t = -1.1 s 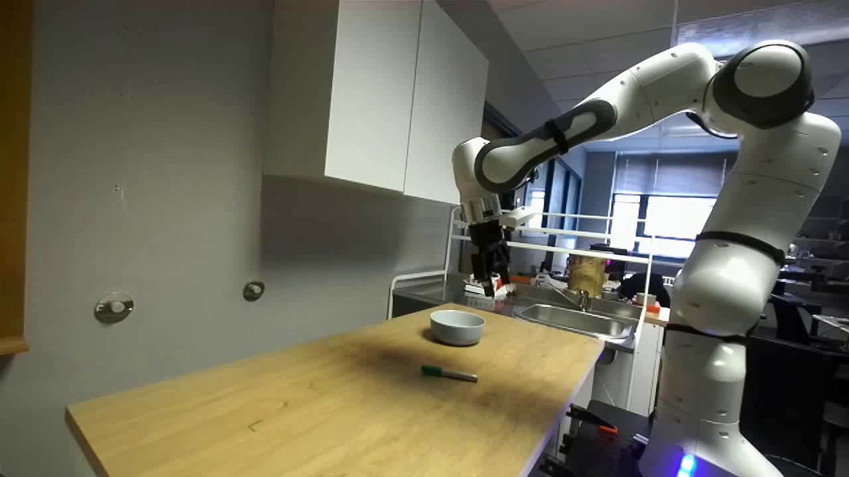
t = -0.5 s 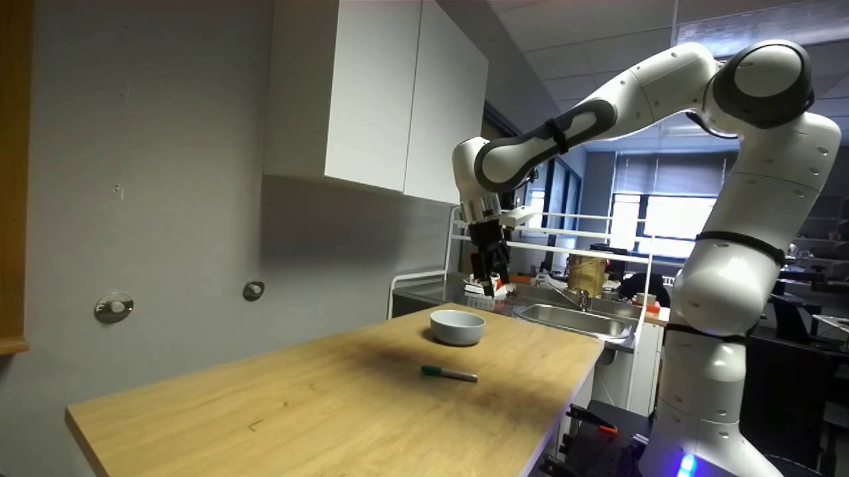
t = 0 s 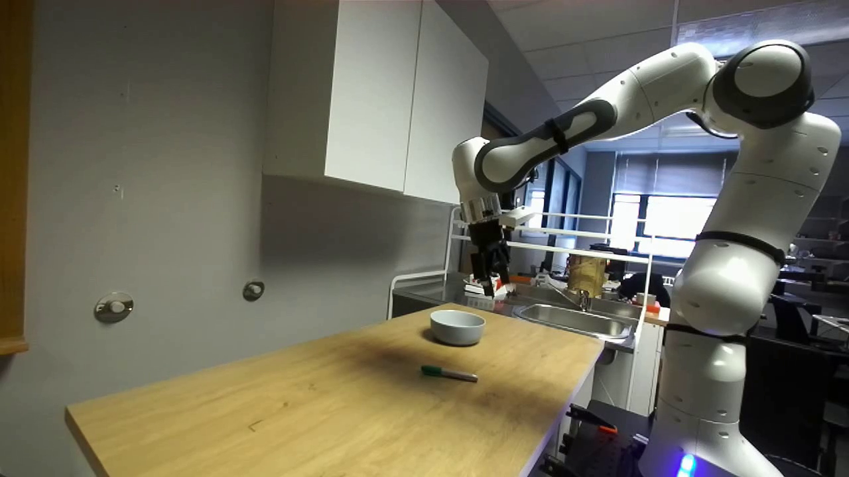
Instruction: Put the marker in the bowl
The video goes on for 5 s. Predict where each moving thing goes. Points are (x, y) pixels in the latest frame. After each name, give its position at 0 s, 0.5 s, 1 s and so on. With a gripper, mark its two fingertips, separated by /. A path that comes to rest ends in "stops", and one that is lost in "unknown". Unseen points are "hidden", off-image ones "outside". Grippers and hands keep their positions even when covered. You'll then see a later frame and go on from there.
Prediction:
gripper: (505, 282)/(490, 293) (502, 285)/(487, 296) (482, 306)/(469, 316) (471, 335)/(461, 344) (459, 353)/(450, 362) (455, 360)/(444, 368) (452, 366)/(444, 372) (442, 358)/(440, 359) (431, 340)/(427, 343) (435, 353)/(414, 359) (452, 366)/(427, 374)

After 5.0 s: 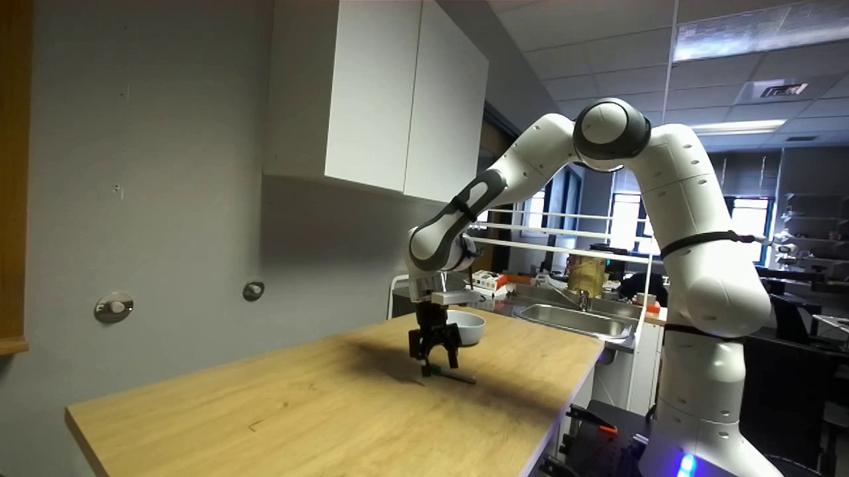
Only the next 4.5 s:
green-capped marker: (448, 372) (448, 374) (446, 376) (440, 345) (443, 291) (461, 274) (463, 283) (455, 298) (446, 313) (442, 321)
gripper: (452, 366)/(427, 374) (465, 375)/(448, 382) (460, 379)/(455, 381) (454, 355)/(449, 358) (455, 296)/(451, 298) (475, 280)/(472, 281) (472, 288)/(471, 290) (452, 300)/(451, 301) (448, 315)/(446, 318) (449, 309)/(444, 315)

